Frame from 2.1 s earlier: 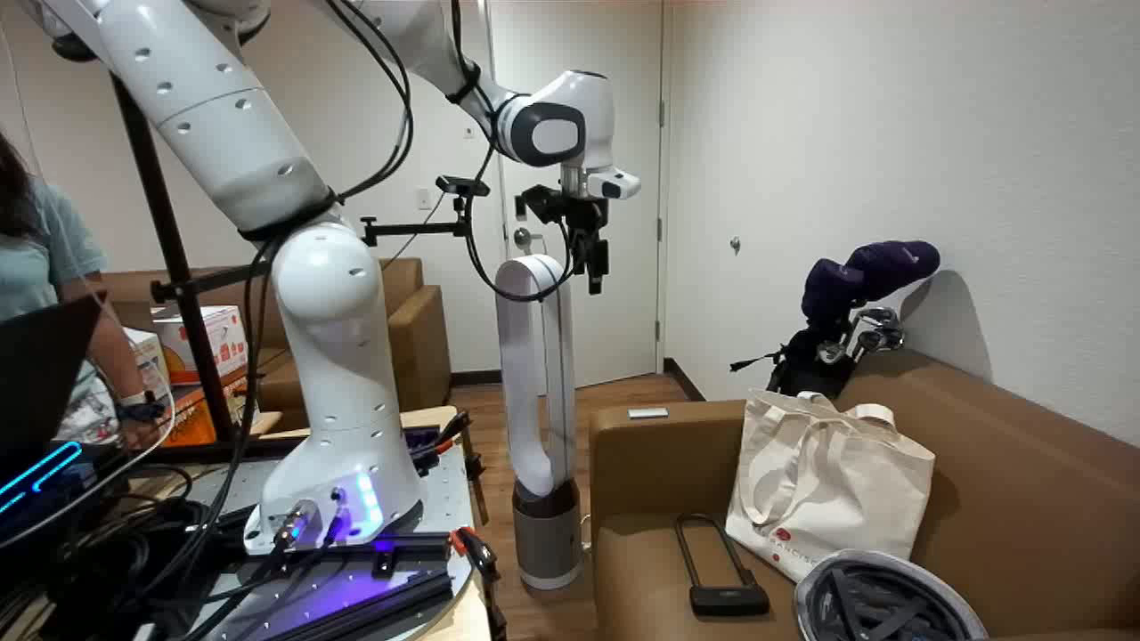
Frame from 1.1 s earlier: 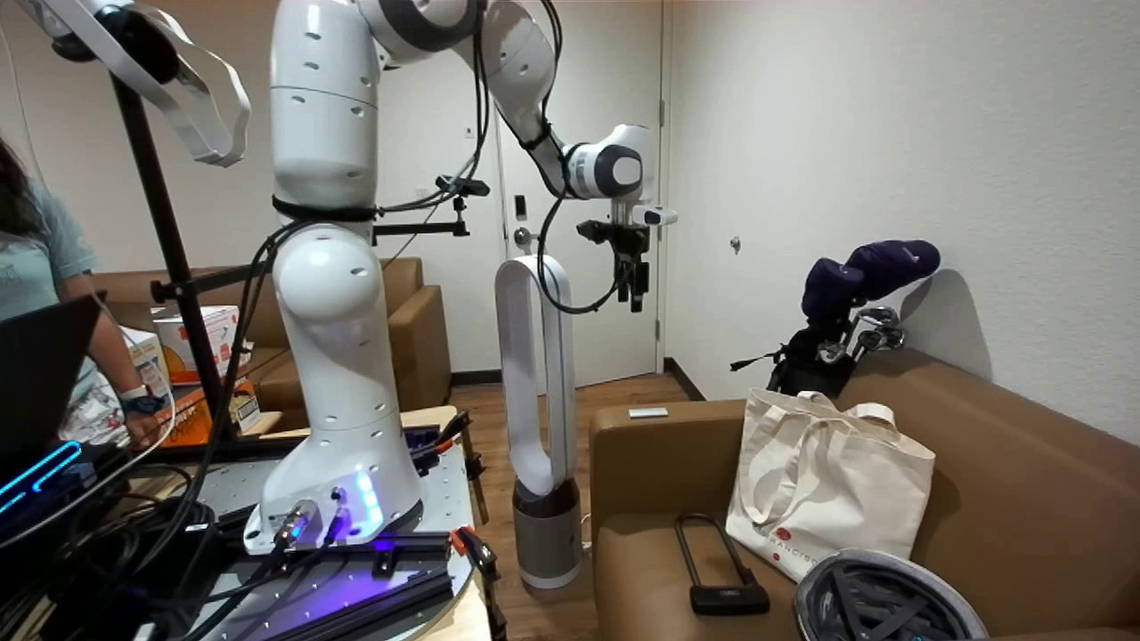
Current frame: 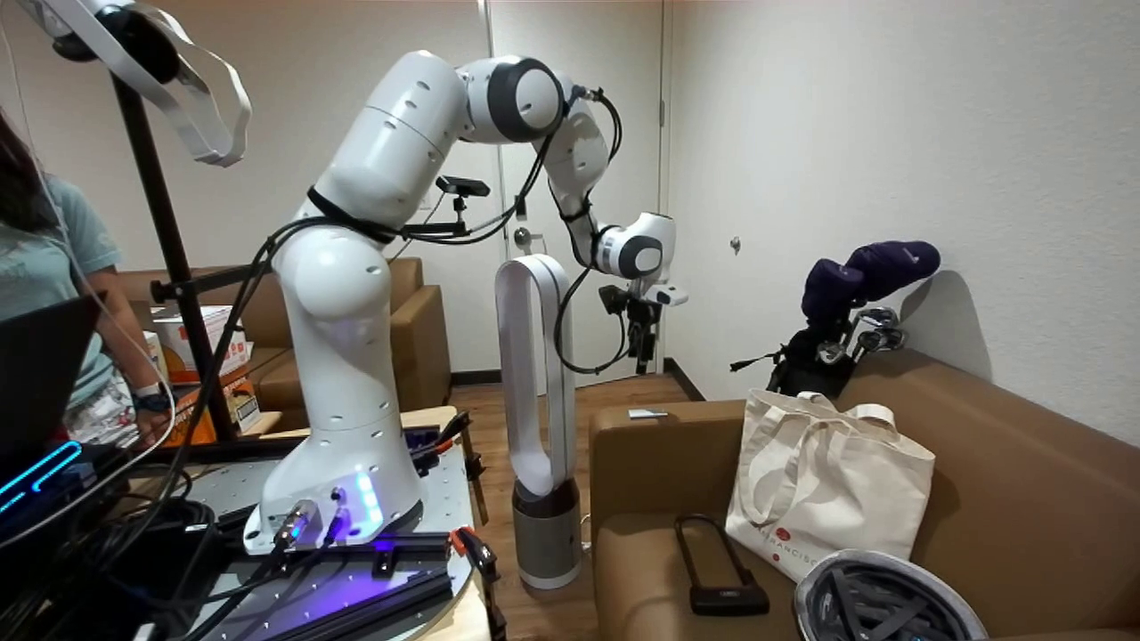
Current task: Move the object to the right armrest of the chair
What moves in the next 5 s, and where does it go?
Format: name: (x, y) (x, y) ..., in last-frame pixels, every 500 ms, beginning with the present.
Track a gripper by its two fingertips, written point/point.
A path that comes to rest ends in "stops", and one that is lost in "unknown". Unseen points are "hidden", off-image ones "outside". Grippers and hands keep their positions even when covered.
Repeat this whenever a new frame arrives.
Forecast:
small white remote control: (648, 413) (648, 413) (648, 413) (648, 413) (648, 413) (647, 397) (648, 367) (650, 358) (652, 353) (677, 374) (702, 395)
gripper: (640, 371)/(633, 356) (647, 407)/(641, 391) (652, 416)/(645, 399) (659, 425)/(654, 411) (661, 426)/(659, 420) (660, 410)/(658, 408) (660, 379)/(657, 377) (657, 363)/(655, 361) (658, 363)/(655, 360) (692, 387)/(689, 384) (720, 413)/(719, 409)

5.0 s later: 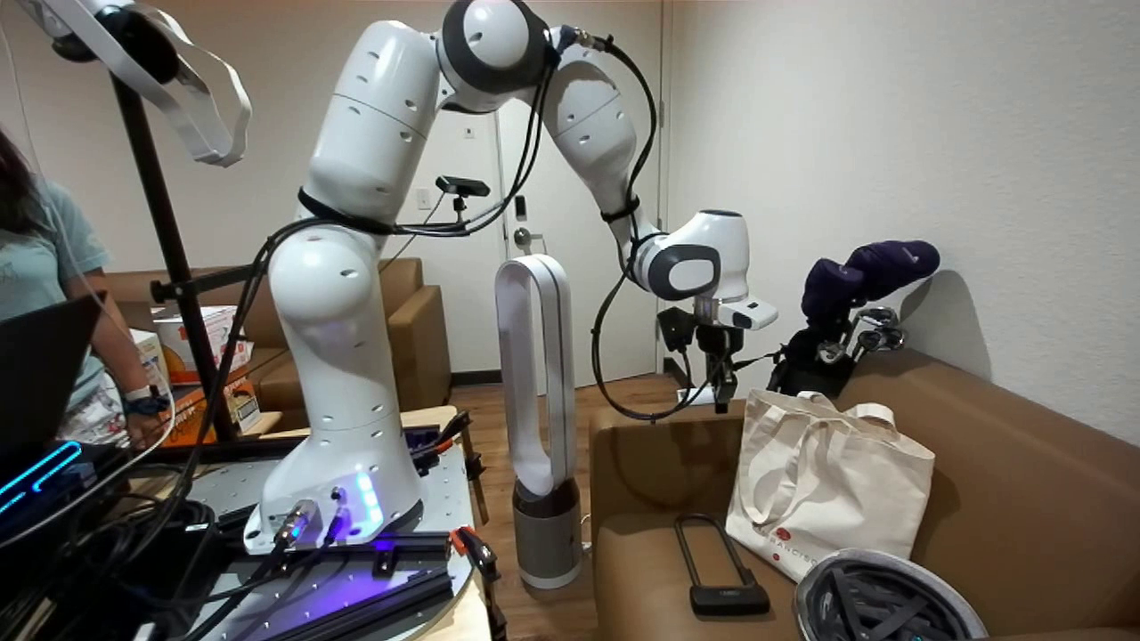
small white remote control: (702, 395) (715, 404) (778, 433) (859, 473) (902, 509) (891, 540) (883, 580) hidden hidden hidden hidden
gripper: (720, 413)/(719, 409) (724, 415)/(722, 412) (800, 450)/(797, 446) (917, 506)/(910, 501) (941, 523)/(932, 517) (931, 558)/(922, 551) (929, 626)/(920, 617) outside outside outside outside/(929, 618)

